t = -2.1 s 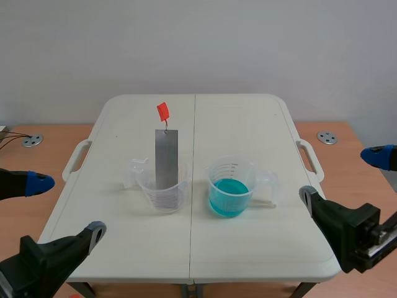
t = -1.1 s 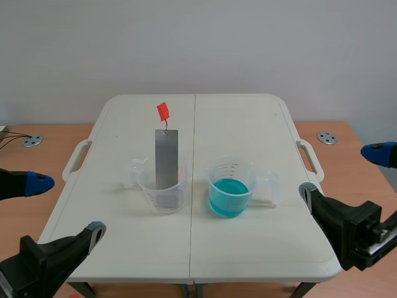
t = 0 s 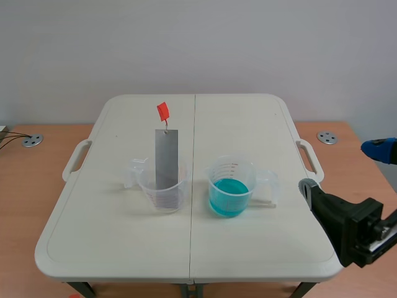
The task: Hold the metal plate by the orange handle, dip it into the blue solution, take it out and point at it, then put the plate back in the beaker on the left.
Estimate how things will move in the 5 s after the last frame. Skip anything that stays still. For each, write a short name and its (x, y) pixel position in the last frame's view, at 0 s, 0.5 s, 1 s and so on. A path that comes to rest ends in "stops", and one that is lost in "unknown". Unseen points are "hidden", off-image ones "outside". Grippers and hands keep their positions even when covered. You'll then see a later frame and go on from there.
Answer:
robot's right gripper: (343, 164) (315, 138) (260, 114) (232, 99) (196, 107) (168, 112) (158, 108) (145, 113) (145, 111) stops

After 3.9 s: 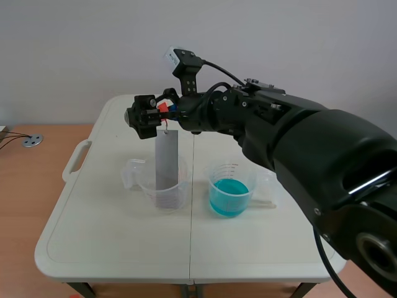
metal plate with orange handle: (166, 163) (164, 162) (161, 161) (158, 160) (152, 154) (148, 155) (159, 136) (175, 110) (190, 85) (217, 83) (245, 95)
robot's left gripper: outside outside outside outside outside outside outside outside outside outside (11, 187)
robot's right gripper: (145, 112) (145, 110) (145, 109) (140, 108) (125, 107) (124, 112) (132, 81) (134, 25) outside (211, 12) (243, 16)

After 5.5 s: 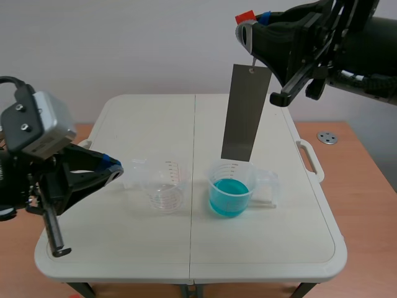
metal plate with orange handle: (245, 103) (245, 103) (246, 103) (246, 102) (247, 102) (247, 102) (243, 119) (240, 134) (241, 143) (237, 162) (234, 168)
robot's left gripper: (123, 170) (180, 159) (207, 158) (207, 154) (193, 150) (57, 166) outside outside outside outside outside
robot's right gripper: (245, 28) (244, 30) (244, 30) (244, 30) (244, 30) (244, 30) (241, 57) (235, 76) (243, 88) (230, 115) (228, 127)

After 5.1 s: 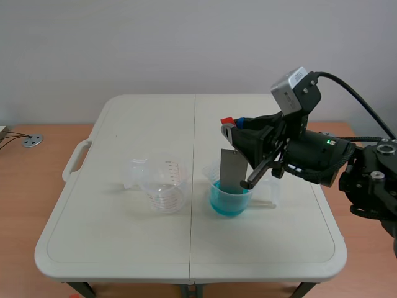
metal plate with orange handle: (233, 169) (234, 171) (234, 171) (234, 171) (235, 170) (236, 169) (239, 157) (242, 144) (238, 131) (233, 119) (231, 112)
robot's right gripper: (228, 127) (227, 129) (227, 130) (227, 130) (227, 130) (232, 127) (233, 119) (238, 94) (233, 76) (226, 57) (228, 44)

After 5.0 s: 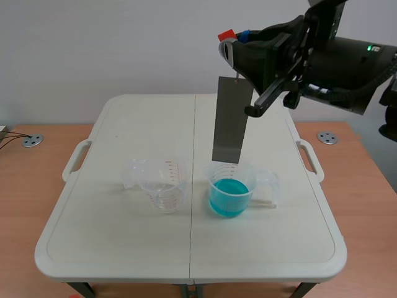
metal plate with orange handle: (231, 112) (234, 112) (237, 112) (238, 111) (238, 110) (238, 110) (238, 110) (238, 110) (238, 110) (221, 107) (193, 102)
robot's left gripper: outside outside (117, 147) (181, 156) (205, 155) (209, 153) (188, 148) (66, 162) outside outside outside
robot's right gripper: (228, 44) (231, 45) (231, 46) (231, 46) (231, 46) (231, 46) (231, 46) (231, 46) (231, 46) (230, 38) (192, 24)

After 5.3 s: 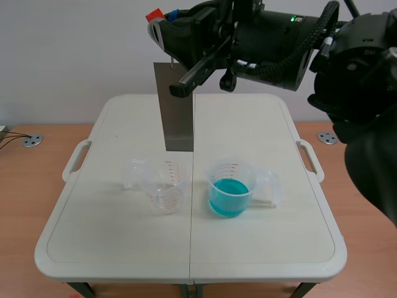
metal plate with orange handle: (176, 99) (145, 107) (132, 109) (137, 117) (142, 133) (147, 149) (152, 165) (156, 167) (159, 169) (162, 166) (165, 163)
robot's right gripper: (157, 27) (112, 36) (100, 30) (108, 48) (119, 67) (126, 84) (132, 115) (139, 121) (141, 127) (154, 110) (173, 100)

